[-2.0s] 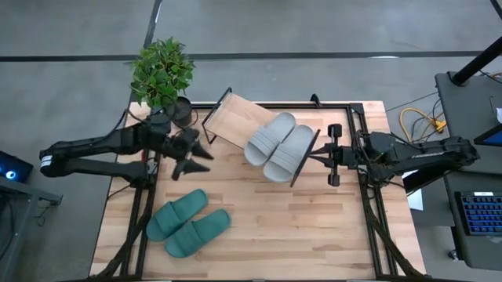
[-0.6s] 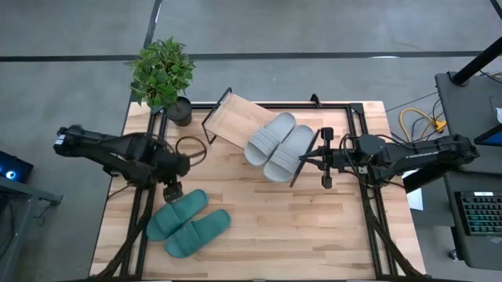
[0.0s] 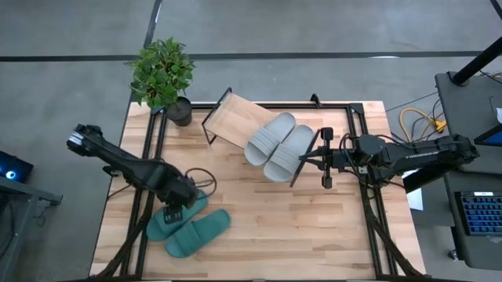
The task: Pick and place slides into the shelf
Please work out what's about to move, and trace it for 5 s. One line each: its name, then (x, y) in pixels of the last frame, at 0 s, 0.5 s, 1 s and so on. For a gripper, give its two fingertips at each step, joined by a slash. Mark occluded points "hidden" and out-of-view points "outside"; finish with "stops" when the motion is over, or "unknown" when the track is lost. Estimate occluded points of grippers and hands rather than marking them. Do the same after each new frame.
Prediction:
teal slide sandal: (177, 215) (177, 215) (177, 215) (176, 215) (175, 214) (172, 206) (184, 185) (202, 171) (206, 171) (209, 169) (216, 149)
robot's left gripper: (173, 197)/(175, 209) (180, 208)/(177, 218) (176, 211)/(173, 217) (174, 217)/(171, 223) (171, 221)/(170, 222) (166, 216)/(165, 216) (186, 196)/(186, 196) (204, 182)/(204, 182) (206, 183)/(206, 183) (210, 180)/(210, 180) (219, 163)/(219, 163)
robot's right gripper: (298, 158)/(298, 158) (298, 157)/(298, 157) (298, 157)/(298, 157) (298, 157)/(298, 157) (298, 157)/(298, 157) (298, 157)/(298, 157) (299, 160)/(299, 160) (296, 170)/(296, 164) (267, 189)/(264, 180) (250, 198)/(246, 191) (258, 168)/(257, 160)

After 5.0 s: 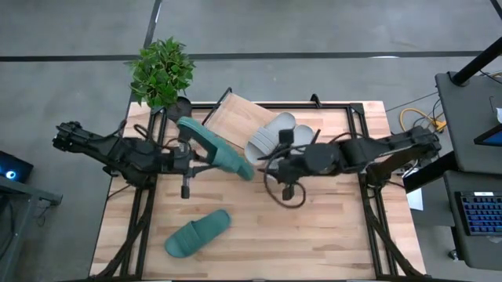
teal slide sandal: (216, 149) (212, 121) (215, 121) (217, 121) (219, 121) (235, 120) (246, 101) (249, 103) (247, 104) (245, 104) (242, 108)
robot's left gripper: (219, 163)/(219, 163) (220, 137)/(220, 137) (224, 134)/(224, 134) (229, 135)/(229, 135) (229, 135)/(229, 135) (220, 123)/(226, 134) (209, 120)/(217, 133) (210, 124)/(213, 133) (220, 130)/(221, 138) (225, 124)/(234, 141) (232, 117)/(239, 133)
robot's right gripper: (258, 168)/(257, 160) (266, 148)/(267, 138) (262, 135)/(263, 117) (252, 133)/(253, 117) (252, 125)/(252, 123) (260, 114)/(260, 112) (274, 95)/(274, 94) (273, 95)/(273, 94) (276, 98)/(277, 97) (272, 95)/(272, 94) (267, 103)/(267, 102)

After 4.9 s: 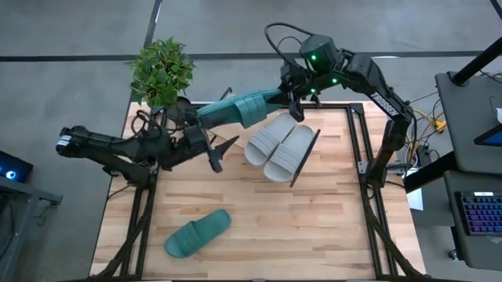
teal slide sandal: (242, 108) (242, 107) (240, 107) (240, 106) (238, 108) (238, 100) (238, 89) (239, 84) (238, 83) (233, 79) (231, 82)
robot's left gripper: (231, 118)/(239, 134) (236, 112)/(244, 126) (246, 117)/(254, 131) (245, 110)/(253, 121) (251, 112)/(252, 112) (233, 97)/(233, 97) (224, 79)/(224, 79) (236, 76)/(236, 76) (234, 75)/(234, 75) (230, 74)/(230, 74) (221, 73)/(221, 73)
robot's right gripper: (267, 103)/(267, 102) (265, 103)/(265, 102) (263, 100)/(263, 99) (263, 101)/(263, 100) (262, 106)/(262, 104) (270, 91)/(271, 85) (278, 120)/(276, 115) (280, 128)/(279, 126) (275, 110)/(274, 108) (266, 98)/(266, 96) (265, 102)/(260, 97)

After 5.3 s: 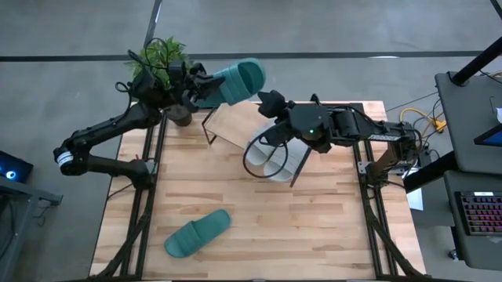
teal slide sandal: (229, 84) (228, 93) (228, 95) (230, 93) (238, 92) (248, 92) (259, 92) stops
robot's left gripper: (223, 77)/(223, 77) (223, 86)/(223, 86) (223, 89)/(223, 89) (223, 89)/(223, 89) (220, 86)/(216, 98) (200, 89)/(199, 107) (200, 92)/(203, 108) (218, 97)/(220, 112) (222, 93)/(225, 108) (225, 93)/(228, 108) (235, 94)/(237, 108)
robot's right gripper: (267, 99)/(260, 93) (267, 97)/(259, 92) (258, 96)/(252, 92) (256, 93)/(255, 92) (274, 89)/(273, 87) (287, 89)/(286, 87) (295, 91)/(295, 90) stops

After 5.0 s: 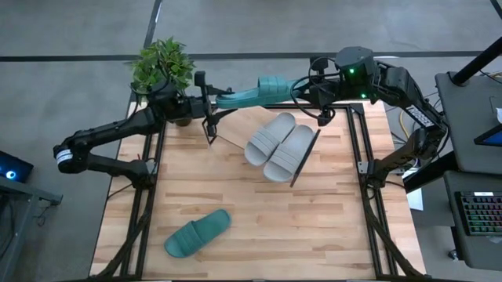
teal slide sandal: (262, 92) (264, 92) (248, 70) (242, 80) (238, 91) (244, 103) (249, 112) (252, 114) stops
robot's left gripper: (235, 94)/(237, 108) (239, 101)/(239, 104) (231, 87)/(232, 89) (228, 95)/(229, 97) (233, 106)/(234, 107) (239, 115)/(239, 116) (245, 124)/(245, 125) (249, 127)/(249, 128) stops
robot's right gripper: (293, 94)/(293, 92) (293, 95)/(293, 93) (311, 73)/(313, 66) (323, 70)/(325, 66) (322, 74)/(324, 70) (318, 80)/(320, 76) stops

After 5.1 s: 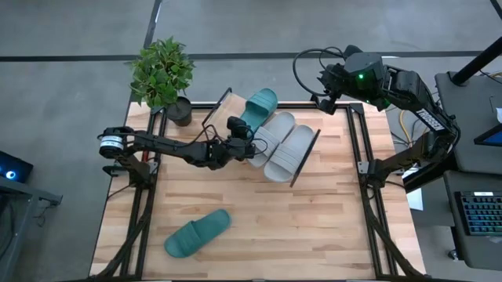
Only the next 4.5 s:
robot's left gripper: (250, 127)/(249, 130) (249, 126)/(249, 131) (248, 126)/(247, 131) (245, 129)/(244, 134) (242, 137)/(240, 143) (232, 137)/(232, 144) (216, 162)/(215, 169) (199, 189)/(198, 195) (195, 218)/(193, 223) (196, 222)/(194, 228)

